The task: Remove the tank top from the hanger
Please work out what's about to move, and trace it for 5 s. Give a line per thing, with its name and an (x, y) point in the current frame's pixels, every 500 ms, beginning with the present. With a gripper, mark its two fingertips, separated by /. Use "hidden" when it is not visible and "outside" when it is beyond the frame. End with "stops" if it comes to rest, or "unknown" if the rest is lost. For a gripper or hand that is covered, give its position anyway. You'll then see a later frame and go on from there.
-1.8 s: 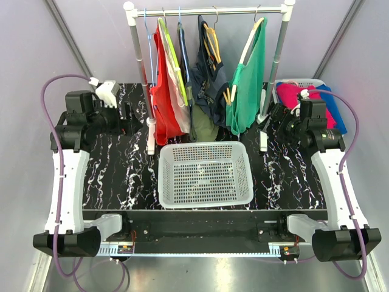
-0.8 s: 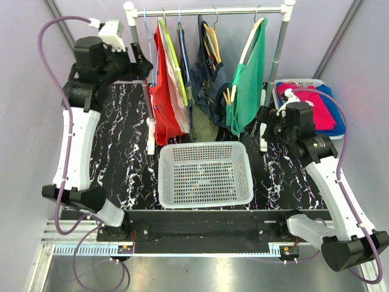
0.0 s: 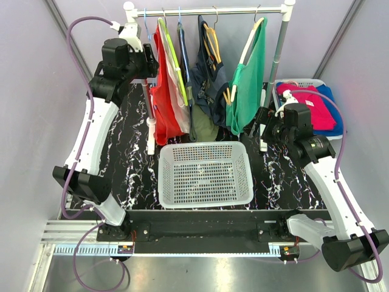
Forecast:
red tank top: (166, 100) (164, 99) (161, 96) (158, 94) (154, 105) (152, 114) (157, 120) (164, 103) (172, 103) (176, 104) (190, 102)
light blue wire hanger: (153, 61) (151, 60) (149, 56) (145, 55) (139, 71) (134, 78) (131, 65) (131, 27) (143, 25) (150, 29) (144, 33)
robot's left gripper: (144, 64)/(157, 64) (149, 64)/(153, 63) (150, 63)/(151, 63) (142, 57)/(142, 57) (130, 76)/(130, 76) (118, 74)/(118, 74) (93, 73)/(93, 73) (82, 22)/(82, 22) (92, 29)/(92, 29) (107, 31)/(107, 31) (97, 37)/(97, 37)
robot's right gripper: (245, 130)/(263, 135) (244, 129)/(262, 134) (244, 129)/(262, 134) (244, 131)/(261, 136) (246, 128)/(262, 133) (248, 126)/(264, 131) (246, 127)/(263, 132) (245, 134)/(258, 127) (220, 128)/(229, 118) (208, 129)/(208, 129) (235, 96)/(235, 96)

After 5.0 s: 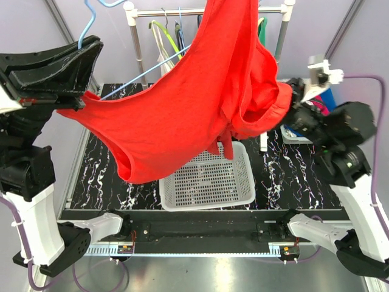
red tank top: (190, 102) (197, 100) (217, 105) (196, 113) (179, 125) (178, 147) (182, 166) (183, 168) (182, 166) (183, 165) (188, 162)
light blue wire hanger: (144, 33) (131, 27) (110, 30) (125, 39) (141, 57) (155, 94) (170, 123) (172, 125) (171, 122) stops
robot's left gripper: (97, 37)/(97, 37) (74, 32)/(74, 32) (49, 35)/(49, 35) (81, 50)/(81, 51) (102, 59)/(103, 59) (132, 99)/(133, 99) (157, 125)/(157, 125) (161, 121)/(161, 121) (160, 120)/(160, 120) stops
robot's right gripper: (235, 96)/(235, 96) (245, 97)/(245, 97) (287, 100)/(287, 100) (252, 92)/(252, 92) (219, 88)/(219, 88) (228, 145)/(232, 143) (238, 138)/(254, 132) (224, 144)/(237, 139) (219, 139)/(229, 135) (224, 138)/(224, 138) (260, 127)/(260, 127)

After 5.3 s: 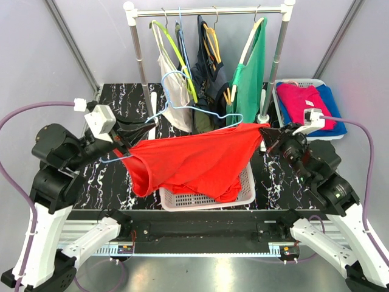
red tank top: (192, 162) (186, 163) (182, 166) (184, 165) (185, 164) (184, 165) (177, 167) (176, 167) (180, 163) (179, 165) (177, 165)
light blue wire hanger: (170, 122) (180, 92) (201, 74) (208, 69) (214, 66) (212, 67) (211, 69) stops
robot's left gripper: (155, 121)/(155, 121) (158, 88)/(158, 88) (181, 73)/(181, 73) (189, 65)/(189, 65) (196, 66)/(196, 66) (192, 68)/(192, 68) (190, 71)/(190, 71) stops
robot's right gripper: (261, 128)/(261, 128) (245, 137)/(253, 135) (243, 132)/(256, 125) (195, 139)/(207, 126) (170, 139)/(186, 122) (159, 135)/(169, 126) (135, 143)/(138, 138) (136, 149)/(139, 145) (182, 161)/(185, 159) (151, 143)/(164, 131) (137, 140)/(152, 124)

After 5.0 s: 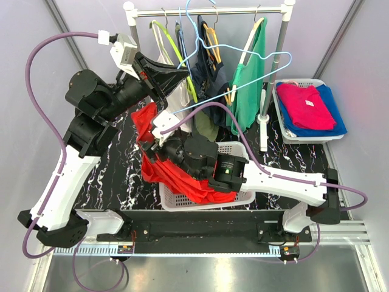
red tank top: (177, 165) (174, 165) (167, 166) (175, 176) (189, 180) (204, 183) stops
light blue wire hanger: (209, 68) (208, 68) (192, 50) (190, 47) (168, 64) (138, 89) (123, 96) (140, 89) (152, 62) (151, 59) (136, 54)
robot's left gripper: (188, 69)/(188, 69) (186, 69)/(187, 69) (170, 53)/(170, 53) (171, 48)/(171, 48) (148, 60)/(148, 60) (121, 94)/(121, 94) (111, 101)/(111, 101) (125, 94)/(125, 94) (140, 69)/(140, 69) (140, 65)/(140, 65) (123, 62)/(123, 62)
robot's right gripper: (138, 140)/(153, 124) (131, 134)/(132, 133) (118, 136)/(118, 136) (122, 157)/(122, 157) (206, 129)/(206, 129) (197, 157)/(197, 157) (210, 168)/(210, 168) (209, 181)/(228, 174) (216, 170)/(236, 164) stops

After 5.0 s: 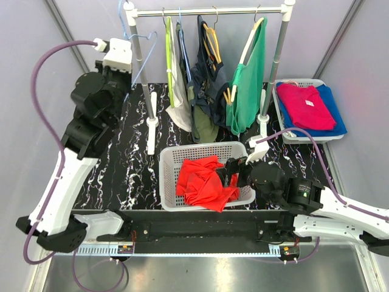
light blue wire hanger: (135, 54) (152, 58) (142, 51) (138, 52) (147, 52) (150, 51) (150, 50) (148, 52) (145, 56) stops
lime green hanger: (169, 59) (173, 58) (172, 58) (174, 58) (174, 58) (173, 58) (170, 58) (174, 57) stops
robot's left gripper: (123, 62)/(123, 62) (143, 60)/(143, 60) (125, 58)/(125, 58) (131, 62)/(131, 62) (141, 52)/(141, 52) (142, 52)/(142, 52) (143, 47)/(143, 47) (140, 49)/(140, 49) (138, 58)/(140, 58) (122, 54)/(145, 58) (154, 37)/(179, 42)
robot's right gripper: (218, 169)/(238, 163) (222, 169)/(242, 164) (221, 172)/(240, 166) (223, 171)/(242, 166) stops

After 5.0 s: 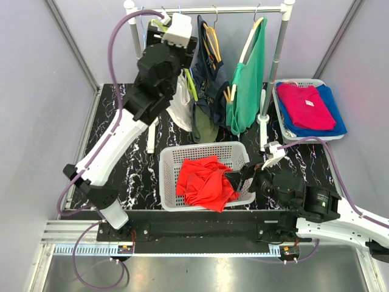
light blue wire hanger: (145, 57) (145, 57) (145, 57) (145, 57) (144, 56) (141, 55) (142, 56) (143, 56) (145, 56) (151, 54) (152, 54)
lime green hanger: (176, 56) (176, 56) (169, 58) (165, 58) (164, 58) (161, 57) (160, 51) (157, 53) (146, 61) (159, 62) (176, 70)
white camisole: (178, 92) (179, 92) (175, 92) (175, 92) (174, 92) (175, 91) (175, 85) (173, 85) (164, 91) (166, 99) (188, 122)
robot's left gripper: (157, 37)/(181, 42) (168, 46)/(190, 51) (157, 55)/(174, 58) (156, 54)/(167, 56) (150, 55)/(166, 57) (156, 56)/(158, 56) (155, 45)/(157, 45) (157, 53)/(159, 53) (139, 63)/(142, 63) (136, 76)/(138, 77) (128, 85)/(129, 87)
robot's right gripper: (225, 173)/(243, 168) (226, 173)/(244, 168) (229, 175)/(246, 170) (229, 175)/(246, 171) (229, 175)/(246, 171) (229, 175)/(246, 171) (228, 175)/(246, 171) (228, 175)/(246, 171) (228, 173)/(246, 169) (231, 171)/(248, 167) (237, 168)/(254, 164)

